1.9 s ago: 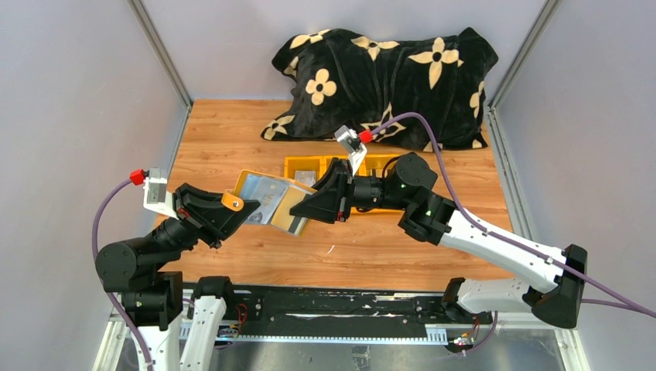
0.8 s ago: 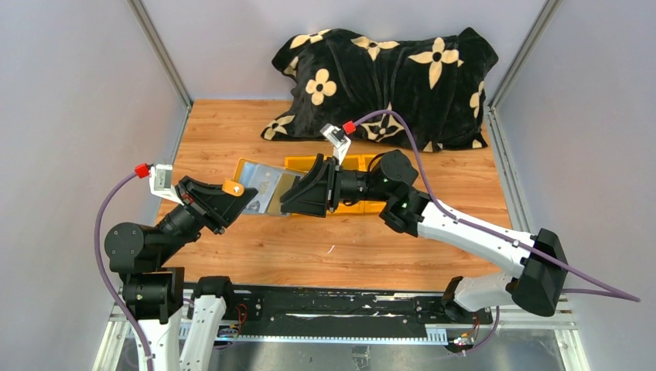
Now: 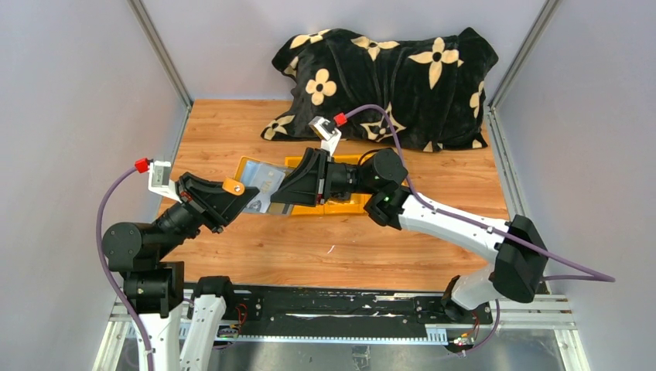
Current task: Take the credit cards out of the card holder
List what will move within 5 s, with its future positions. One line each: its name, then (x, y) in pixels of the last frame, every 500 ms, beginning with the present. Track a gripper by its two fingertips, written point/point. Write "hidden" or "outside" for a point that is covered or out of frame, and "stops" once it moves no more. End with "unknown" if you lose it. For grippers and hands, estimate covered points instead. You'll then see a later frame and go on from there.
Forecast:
white credit card: (264, 185) (264, 189) (270, 195) (274, 200) (274, 201) (317, 190) (333, 186) (324, 187) (313, 188) (304, 188) (303, 188)
robot's right gripper: (270, 198)/(268, 195) (270, 197)/(270, 197) (279, 206)/(279, 206) (279, 209)/(275, 206) (275, 204)/(275, 204) (320, 196)/(320, 196) (336, 192)/(336, 192) (304, 187)/(304, 187) (300, 189)/(301, 189) (290, 170)/(300, 166) (310, 179)/(319, 169)

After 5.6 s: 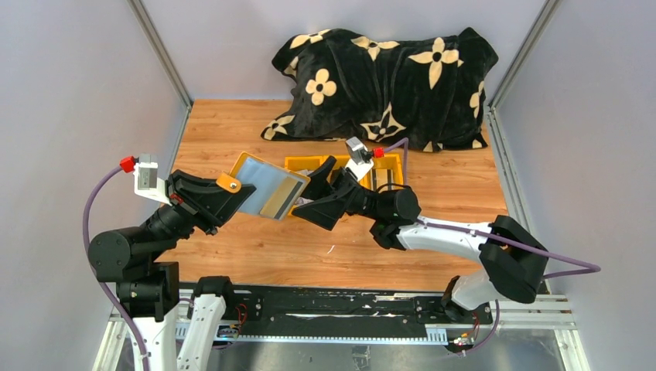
yellow card holder with blue sleeves: (266, 187) (261, 192) (268, 228) (273, 251) (264, 249) (260, 239) (260, 238) (265, 245) (269, 251) (274, 248) (276, 238)
gold credit card with dark stripe: (283, 197) (281, 197) (287, 224) (291, 242) (283, 240) (276, 228) (273, 227) (270, 234) (269, 241) (273, 238) (275, 227)
robot's left gripper: (253, 182)/(253, 183) (242, 174)/(258, 193) (245, 185)/(265, 217) (264, 211)/(273, 240) (270, 230)/(271, 237) (267, 227)/(267, 227) (264, 216)/(266, 221) (266, 214)/(270, 229) (270, 223)/(271, 230) (269, 214)/(275, 244) (274, 225)/(274, 225)
robot's right gripper: (293, 210)/(283, 190) (281, 208)/(280, 207) (283, 232)/(283, 230) (285, 244)/(284, 243) (274, 245)/(274, 244) (289, 244)/(288, 233) (282, 225)/(282, 225) (277, 222)/(277, 221) (277, 237)/(277, 237) (284, 235)/(284, 234) (284, 226)/(284, 225)

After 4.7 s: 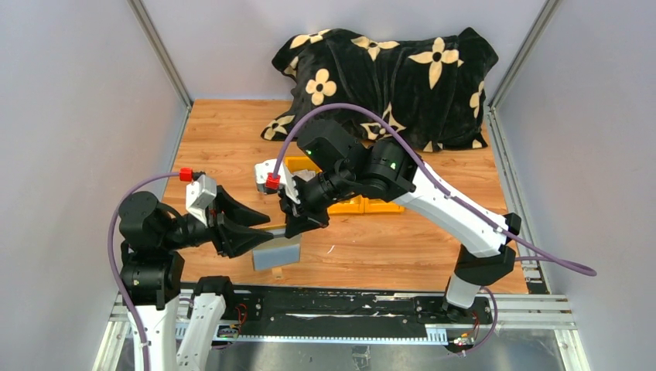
yellow card holder with blue sleeves: (276, 247) (276, 234) (276, 204) (284, 191) (296, 198) (313, 218) (305, 220) (299, 208) (294, 198) stops
gold credit card with dark stripe: (275, 237) (275, 223) (275, 192) (279, 179) (286, 188) (297, 213) (288, 217) (286, 208) (285, 200) stops
robot's left gripper: (271, 218)/(274, 234) (273, 219)/(273, 219) (273, 187)/(273, 188) (272, 172)/(272, 172) (275, 191)/(286, 207) (287, 212)/(291, 223) (290, 220)/(291, 224) (289, 222)/(289, 222) (286, 205)/(286, 205) stops
robot's right gripper: (285, 234)/(285, 233) (283, 222)/(282, 214) (288, 190)/(290, 181) (286, 181)/(286, 181) (296, 186)/(296, 186) (310, 213)/(310, 213) (297, 215)/(297, 215) (304, 197)/(307, 184) (300, 206)/(303, 195) (292, 214)/(293, 208) (299, 212)/(301, 204)

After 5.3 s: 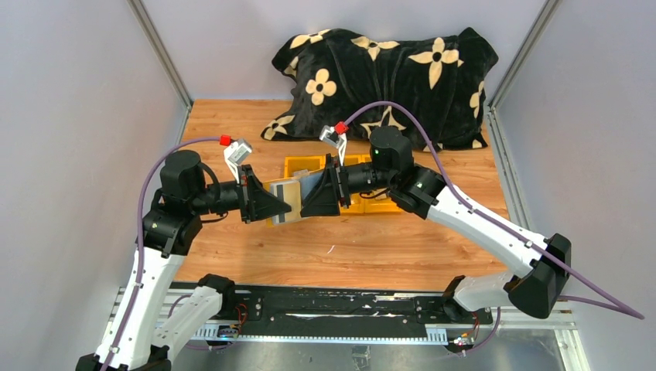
robot's right gripper: (300, 212)/(302, 203) (293, 196)/(294, 194) (295, 203)/(295, 203) (301, 205)/(301, 205) (300, 204)/(300, 199) (292, 195)/(292, 195) (297, 201)/(297, 201) (304, 200)/(304, 200) (301, 208)/(301, 202) (293, 202)/(293, 201) (296, 206)/(296, 206)

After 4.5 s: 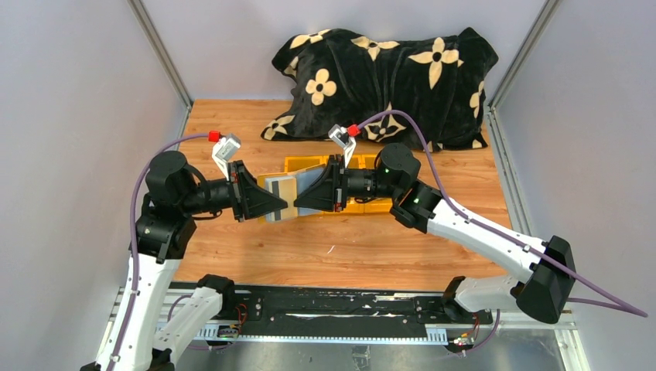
yellow card holder with blue sleeves: (291, 195) (293, 200) (296, 202) (296, 202) (296, 200) (294, 200) (295, 206) (294, 212) (295, 216) (293, 221) (292, 223)
gold credit card with dark stripe: (284, 199) (286, 204) (293, 206) (295, 206) (301, 203) (327, 189) (371, 183) (383, 183) (383, 184) (382, 184) hidden
robot's left gripper: (288, 203)/(289, 203) (289, 208)/(289, 214) (289, 210)/(289, 213) (289, 209)/(289, 211) (289, 207)/(289, 209) (290, 207)/(290, 208) (287, 213)/(288, 215) (285, 219)/(286, 220) (286, 222)/(286, 224) (285, 225)/(285, 228) (284, 228)/(284, 230)
robot's right gripper: (293, 202)/(294, 201) (296, 206)/(296, 206) (304, 208)/(304, 208) (305, 210)/(305, 207) (302, 206)/(302, 206) (328, 198)/(328, 198) (384, 178)/(384, 178) (386, 184)/(386, 184) (381, 167)/(394, 168) (307, 203)/(308, 180) (293, 229)/(289, 210)

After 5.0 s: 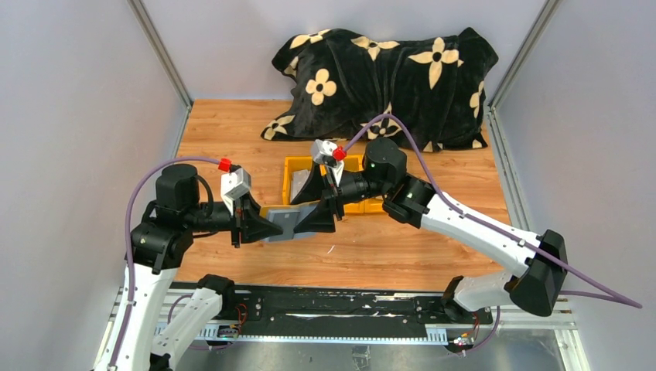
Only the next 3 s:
yellow card holder with blue sleeves: (291, 222) (307, 231) (321, 242) (329, 248) stops
robot's left gripper: (284, 228)/(284, 230) (272, 207)/(283, 236) (250, 201)/(270, 227) (244, 198)/(267, 221) (235, 189)/(262, 205) (228, 187)/(255, 192) (228, 184)/(255, 187)
robot's right gripper: (293, 230)/(289, 209) (292, 217)/(292, 217) (317, 234)/(318, 234) (322, 235)/(329, 231) (331, 210)/(349, 198) (437, 185)/(465, 195) (457, 195)/(483, 208)

